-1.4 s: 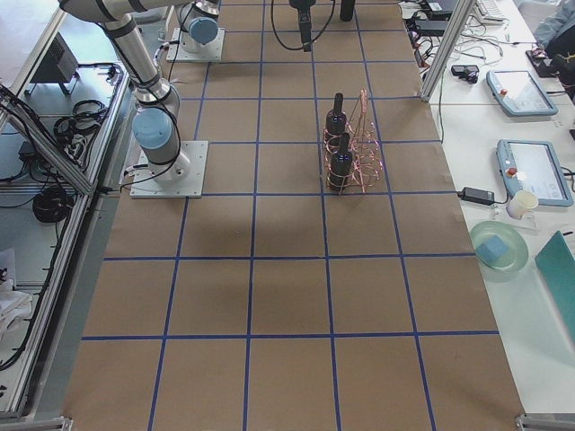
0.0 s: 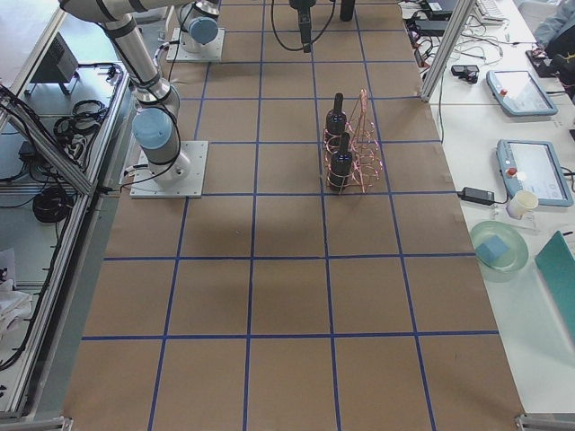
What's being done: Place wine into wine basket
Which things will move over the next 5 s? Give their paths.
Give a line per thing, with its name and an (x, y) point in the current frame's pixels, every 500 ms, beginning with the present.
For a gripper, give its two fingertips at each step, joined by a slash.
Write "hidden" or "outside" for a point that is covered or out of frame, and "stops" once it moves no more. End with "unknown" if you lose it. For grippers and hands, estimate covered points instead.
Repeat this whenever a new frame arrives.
dark wine bottle: (347, 4) (347, 3) (347, 2) (343, 7) (336, 21) (329, 34) (324, 41) (318, 48) (314, 53) (312, 55) (309, 56)
robot's left gripper: outside outside outside outside outside (334, 10)/(336, 14) (325, 22)/(326, 26) (321, 29)/(321, 33) (319, 31)/(319, 35) (316, 33)/(317, 37) (315, 35)/(315, 39)

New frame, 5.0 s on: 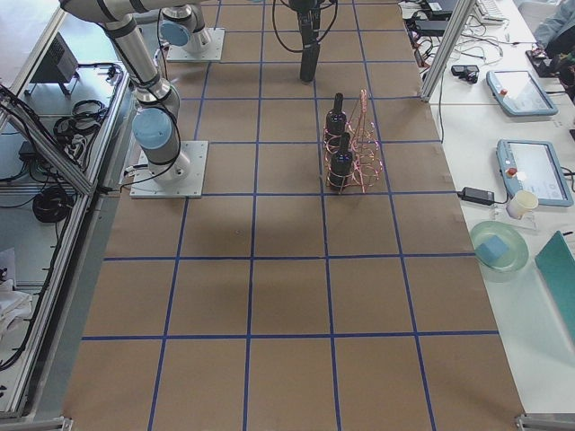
dark wine bottle: (309, 57) (308, 57) (307, 57) (307, 57) (307, 57) (307, 57) (307, 57) (307, 57) (308, 55) (306, 64) (302, 82)
robot's left gripper: (315, 35)/(316, 39) (313, 28)/(314, 37) outside/(318, 9) outside outside outside outside stops
robot's right gripper: (305, 37)/(307, 55) (306, 37)/(308, 54) (309, 32)/(309, 51) (321, 17)/(320, 35) (325, 14)/(323, 30) (319, 19)/(318, 32) (313, 26)/(313, 37) (310, 31)/(311, 37) (311, 29)/(311, 33) (312, 27)/(312, 32) (307, 43)/(308, 49)

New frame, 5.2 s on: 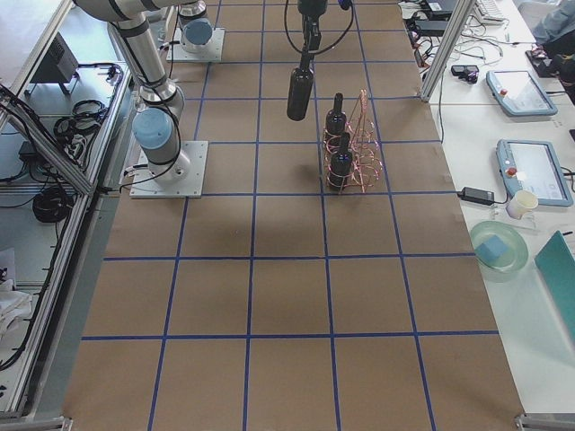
dark wine bottle: (300, 89) (320, 104) (337, 116) (346, 123) (345, 131) (342, 140) (339, 143) stops
robot's right gripper: (308, 53)/(309, 59) (324, 74)/(326, 81) (346, 85)/(348, 92) (354, 93)/(357, 100) (353, 99)/(356, 106) (351, 110)/(353, 117) (348, 113)/(351, 120) (346, 99)/(352, 115) (325, 63)/(331, 82) (312, 39)/(314, 57) (313, 37)/(314, 55)

